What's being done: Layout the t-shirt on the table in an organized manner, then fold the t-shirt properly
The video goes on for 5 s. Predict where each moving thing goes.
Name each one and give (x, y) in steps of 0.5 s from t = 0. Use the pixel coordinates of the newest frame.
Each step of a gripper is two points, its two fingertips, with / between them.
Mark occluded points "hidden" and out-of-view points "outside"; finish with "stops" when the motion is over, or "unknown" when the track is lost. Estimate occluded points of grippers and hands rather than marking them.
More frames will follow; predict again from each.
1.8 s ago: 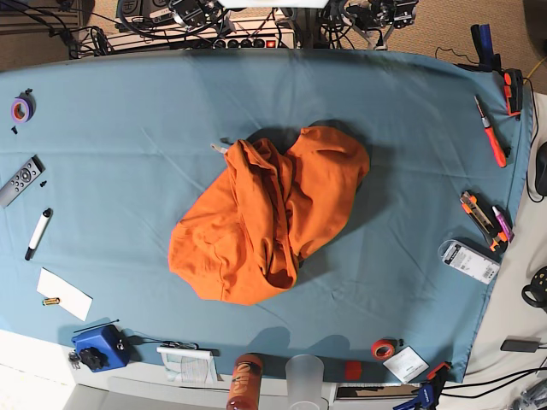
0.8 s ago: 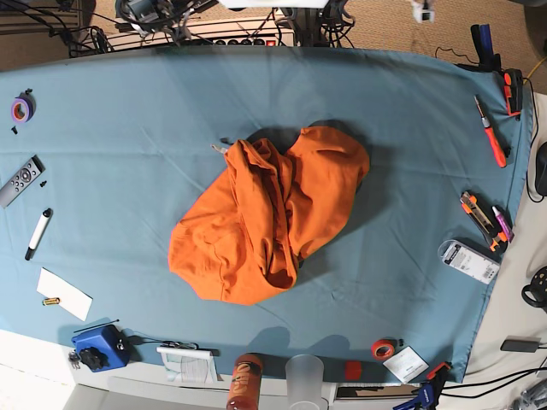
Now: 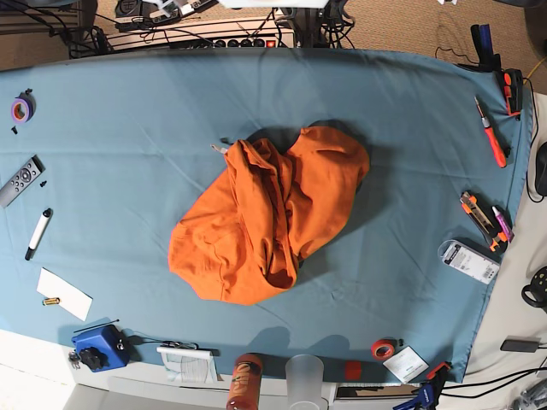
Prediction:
orange t-shirt: (267, 215) (267, 215) (267, 215) (267, 215) (267, 215) (267, 215) (267, 215) (265, 217) (243, 221) (225, 219) (219, 215)
robot's left gripper: outside outside (425, 59)/(424, 59) (423, 120)/(404, 112) (398, 139)/(372, 125) (377, 155)/(351, 140) (377, 157)/(350, 142) (377, 166)/(351, 150) (367, 156)/(344, 141) (333, 155)/(313, 137) (313, 161)/(290, 138)
robot's right gripper: outside (147, 9)/(146, 9) (139, 76)/(138, 76) (127, 96)/(109, 108) (154, 138)/(135, 151) (197, 150)/(182, 166) (241, 152)/(228, 167) (196, 195)/(195, 196) (108, 238)/(107, 238) (49, 216)/(48, 216) (58, 209)/(57, 209)

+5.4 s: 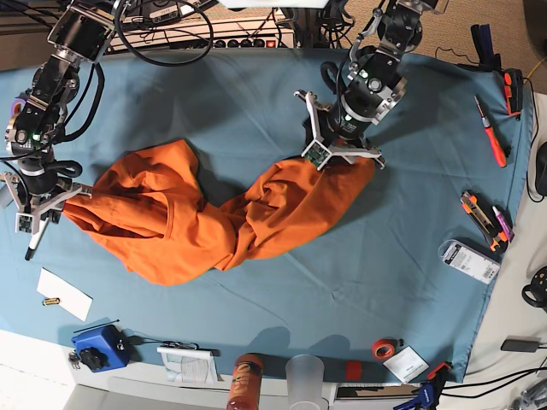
orange t-shirt: (219, 215) (216, 212) (235, 203) (258, 197) (258, 197) (258, 197) (258, 197) (258, 197) (258, 197) (258, 200) (257, 203)
robot's left gripper: (325, 170)/(309, 158) (389, 210)/(386, 209) (447, 209)/(443, 208) (433, 199)/(429, 198) (433, 199)/(429, 198) (433, 199)/(429, 198) (428, 198)/(424, 198) stops
robot's right gripper: (62, 212)/(52, 210) (13, 217)/(3, 213) (78, 178)/(68, 180) (143, 124)/(135, 128) (211, 116)/(203, 121) (217, 120)/(208, 123) (230, 99)/(217, 106) (191, 114)/(174, 122) (211, 108)/(193, 117) (232, 115)/(214, 124) (195, 126)/(192, 127)

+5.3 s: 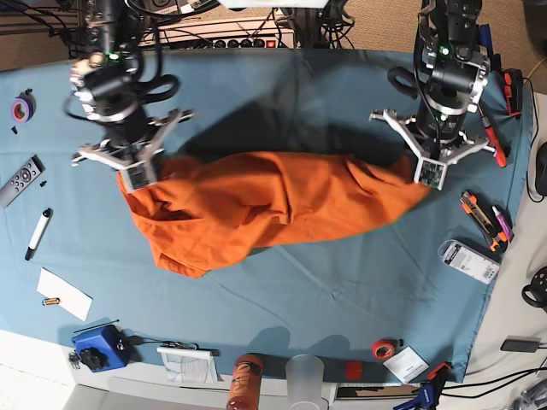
orange t-shirt: (256, 205) (249, 238) (242, 271) (235, 304) (261, 318) (311, 290) (332, 330) (321, 304) (299, 276) (279, 262) (263, 267)
robot's left gripper: (423, 183)/(420, 183) (440, 173)/(436, 172) (435, 210)/(431, 209) (459, 330)/(455, 330) (531, 317)/(527, 318) outside outside outside outside (511, 287)/(508, 286) (426, 348)/(423, 347)
robot's right gripper: (156, 167)/(153, 168) (65, 199)/(62, 199) (27, 238)/(25, 238) (2, 350)/outside (1, 388)/outside (99, 399)/(96, 400) (68, 401)/(65, 401) (52, 398)/(49, 398) outside (59, 332)/(56, 332) (92, 348)/(90, 347)

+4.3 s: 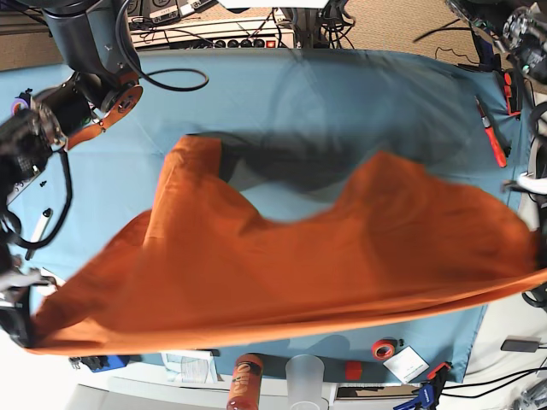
orange t-shirt: (286, 260) (269, 265) (263, 259) (262, 255) (262, 255) (262, 255) (262, 255) (262, 255) (262, 255) (262, 258) (260, 249)
robot's left gripper: outside (455, 320)/(452, 320) (434, 366)/(405, 360) (428, 336)/(401, 330) (460, 286)/(432, 284) (511, 227)/(484, 223) outside/(530, 201) outside/(530, 203) outside/(530, 203) outside/(528, 204) (478, 192)/(455, 185)
robot's right gripper: (33, 337)/(31, 337) (88, 335)/(86, 334) (96, 364)/(81, 361) (88, 370)/(73, 367) (94, 302)/(77, 303) (83, 205)/(69, 203) (154, 140)/(141, 139) (190, 148)/(177, 148) (196, 151)/(195, 151) (173, 189)/(172, 189) (100, 182)/(100, 182)

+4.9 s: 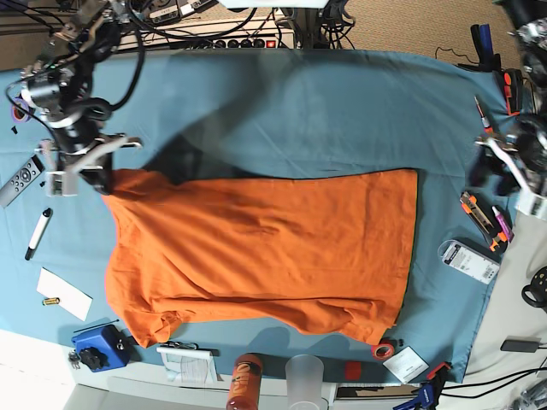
orange t-shirt: (261, 249) (258, 248) (255, 246) (253, 243) (255, 238) (258, 229) (262, 222) (262, 229) stops
robot's left gripper: (500, 197)/(475, 190) (431, 184)/(408, 178) (396, 175)/(373, 171) (387, 182)/(385, 181) (417, 174)/(416, 174) (433, 143)/(432, 144) (429, 170)/(428, 170) (416, 196)/(415, 196) stops
robot's right gripper: (116, 183)/(115, 183) (96, 174)/(95, 174) (98, 167)/(97, 167) (98, 167)/(97, 167) (88, 164)/(87, 164) (97, 131)/(96, 131) (98, 163)/(98, 163) (143, 199)/(132, 201) (79, 206)/(65, 207) (79, 133)/(65, 133) (129, 167)/(114, 173)

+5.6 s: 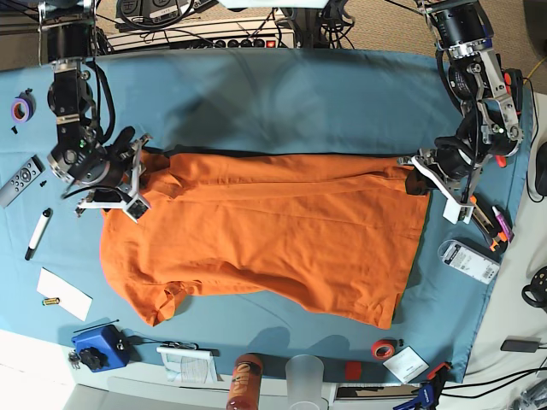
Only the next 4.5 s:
robot's right gripper: (139, 177)/(127, 189) (144, 190)/(143, 190) (117, 205)/(117, 205) (114, 156)/(98, 166) (148, 175)/(135, 190) (141, 185)/(140, 186) (127, 212)/(126, 212) (165, 203)/(150, 206) (152, 195)/(139, 193) (136, 201)/(123, 196)

